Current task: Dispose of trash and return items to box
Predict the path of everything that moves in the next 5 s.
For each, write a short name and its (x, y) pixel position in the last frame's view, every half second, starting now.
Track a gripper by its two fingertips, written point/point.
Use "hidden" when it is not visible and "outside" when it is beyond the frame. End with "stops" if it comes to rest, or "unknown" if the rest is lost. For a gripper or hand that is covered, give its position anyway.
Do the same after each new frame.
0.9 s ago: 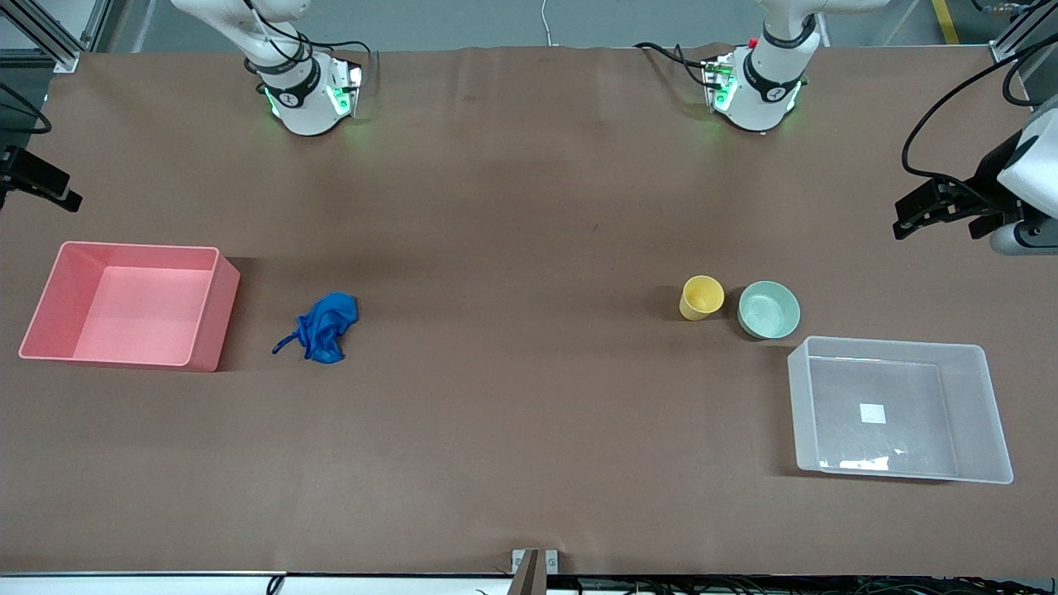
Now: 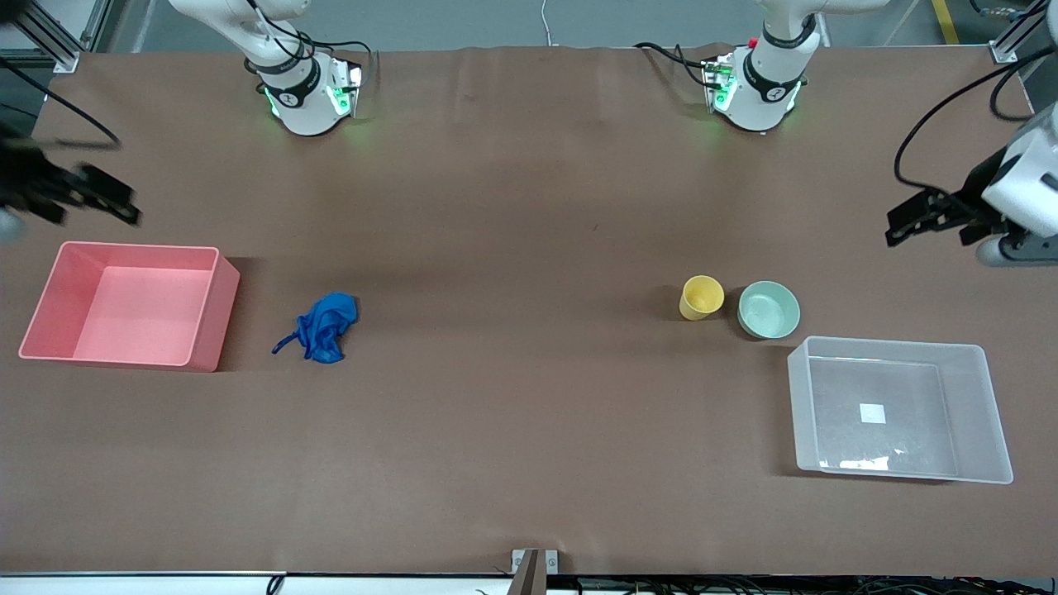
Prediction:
crumpled blue cloth: (322, 327) (322, 327) (322, 327) (322, 328) (292, 326) (189, 311) (119, 289) (159, 301) (174, 311) stops
mint green bowl: (769, 309) (769, 309) (769, 309) (769, 309) (773, 305) (800, 301) (853, 334) (872, 388) (861, 412) stops
robot's left gripper: (891, 242)/(958, 241) (833, 273)/(886, 271) (791, 300)/(835, 298) (775, 314)/(805, 312) (788, 315)/(791, 315) (821, 292)/(823, 292) (889, 351)/(891, 351) (913, 401)/(915, 401) (883, 412)/(886, 412) (877, 413)/(907, 412) (903, 369)/(959, 372)
robot's right gripper: (68, 220)/(137, 220) (234, 301)/(285, 302) (291, 328)/(335, 326) (310, 331)/(339, 329) (297, 333)/(303, 334) (150, 315)/(158, 315) (87, 289)/(94, 288) (148, 307)/(158, 305) (133, 312)/(169, 304) (67, 290)/(123, 295) outside/(54, 205)

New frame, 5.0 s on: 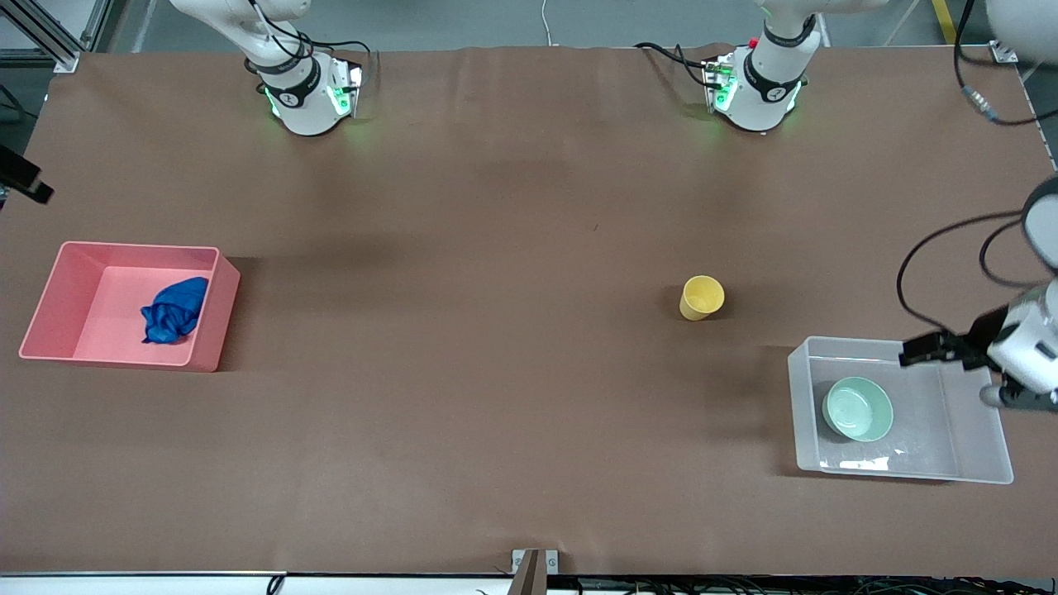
yellow cup: (701, 297) (701, 297) (701, 297) (701, 297) (701, 297) (721, 309) (778, 340) (855, 377) (868, 392) stops
robot's left gripper: (903, 364)/(960, 367) (856, 274)/(916, 279) (768, 273)/(820, 281) (708, 285)/(751, 293) (703, 296)/(728, 301) (723, 311)/(724, 312) (821, 356)/(823, 356) (912, 395)/(913, 395) (885, 393)/(887, 393) (891, 401)/(917, 402) (919, 338)/(980, 336)

